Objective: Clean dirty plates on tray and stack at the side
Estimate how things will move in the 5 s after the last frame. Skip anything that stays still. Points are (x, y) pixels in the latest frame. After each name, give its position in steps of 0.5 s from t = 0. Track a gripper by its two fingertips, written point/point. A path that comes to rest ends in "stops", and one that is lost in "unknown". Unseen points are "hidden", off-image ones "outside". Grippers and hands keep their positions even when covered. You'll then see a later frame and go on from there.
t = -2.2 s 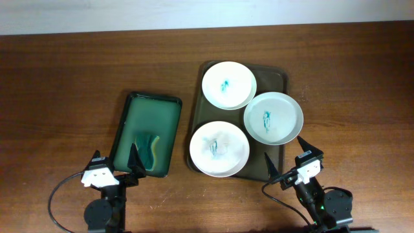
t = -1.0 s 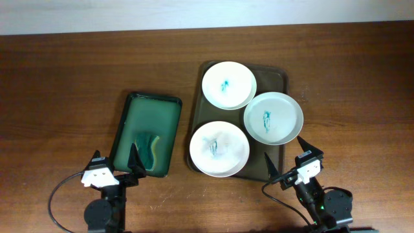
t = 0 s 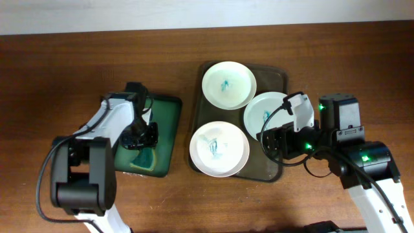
pale blue plate: (273, 118) (273, 118) (263, 127) (263, 129) (259, 129) (256, 123) (256, 112) (225, 122) (226, 116) (300, 120) (319, 121)
pinkish white plate: (219, 149) (219, 149) (212, 153) (211, 154) (207, 154) (205, 155) (205, 157) (204, 157) (204, 157) (204, 157) (208, 167)
green and yellow sponge: (144, 157) (199, 96) (251, 127) (267, 134) (234, 108) (193, 109) (155, 133) (148, 137) (148, 137) (149, 138) (146, 131)
robot's left gripper: (143, 149)/(155, 148) (197, 84)/(197, 84) (268, 118)/(269, 118) (276, 122)/(276, 122) (239, 111)/(239, 111) (151, 94)/(152, 95) (147, 126)/(151, 126) (147, 128)/(150, 127) (147, 128)/(150, 127) (149, 130)/(149, 130) (143, 117)/(145, 117)
robot's right gripper: (258, 134)/(281, 126) (306, 123)/(315, 127) (290, 129)/(290, 129) (291, 132)/(291, 132) (287, 133)/(287, 133) (284, 130)/(284, 130) (297, 116)/(297, 116) (248, 123)/(248, 123) (251, 117)/(251, 117) (349, 135)/(351, 137) (231, 162)/(242, 157)

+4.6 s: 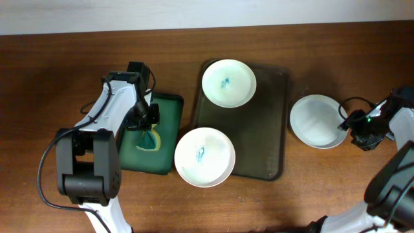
pinkish white plate: (204, 157) (208, 169) (218, 154) (224, 143) (220, 142) (222, 135) (232, 138) (325, 111) (330, 93) (263, 106) (302, 100)
green and yellow sponge: (149, 138) (145, 129) (182, 136) (210, 141) (206, 141) (214, 134) (185, 123) (141, 137) (135, 140) stops
robot's left gripper: (149, 130)/(149, 130) (143, 117)/(144, 117) (227, 123)/(227, 123) (207, 130)/(208, 130) (202, 128)/(202, 128) (227, 121)/(228, 121) (194, 130)/(194, 130) (127, 129)/(127, 129) (132, 131)/(132, 131) stops
robot's right gripper: (340, 127)/(352, 140) (235, 160)/(236, 160) (262, 137)/(262, 137) (262, 140)/(262, 140) (261, 140)/(262, 140) (249, 134)/(249, 134) (250, 141)/(250, 141) (364, 112)/(365, 112) (347, 97)/(347, 97) (293, 100)/(293, 100) (332, 112)/(333, 112)

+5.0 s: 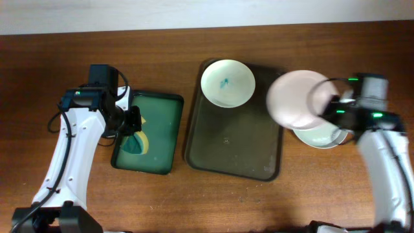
pinkish white plate: (302, 100) (319, 121) stops
cream white plate: (228, 83) (228, 83) (226, 98) (228, 135) (228, 135) (229, 133) (226, 131) (224, 132) (224, 133) (240, 119) (238, 114)
green and yellow sponge: (135, 140) (136, 135) (141, 140) (148, 137) (149, 135) (227, 137) (224, 129) (205, 131) (158, 134) (150, 131) (150, 130)
robot's left gripper: (134, 130)/(135, 130) (135, 123)/(135, 123) (139, 130)/(141, 130) (146, 126)/(147, 126) (151, 128)/(151, 128) (237, 131)/(237, 131) (231, 122)/(231, 122) (205, 131)/(205, 131) (144, 122)/(145, 122) (120, 113)/(156, 112) (111, 115)/(150, 115)
robot's right gripper: (332, 112)/(333, 112) (282, 97)/(303, 96) (253, 99)/(253, 99) (254, 124)/(266, 125) (260, 136)/(271, 137) (255, 132)/(255, 132) (253, 136)/(253, 136) (252, 138)/(252, 138) (252, 138)/(252, 138) (271, 119)/(272, 119) (258, 112)/(258, 112)

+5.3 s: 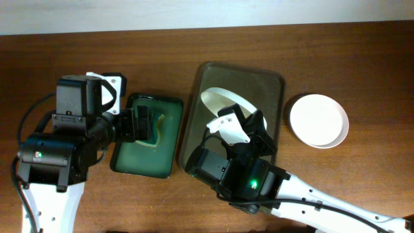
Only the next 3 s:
cream white plate: (234, 113) (286, 108) (331, 113) (319, 120) stops
robot's right gripper: (258, 111)/(258, 111) (261, 110)/(262, 110) (352, 130)/(355, 133) (238, 135)/(265, 116) (277, 145)/(309, 136) (272, 148)/(302, 138) (272, 148)/(302, 138)

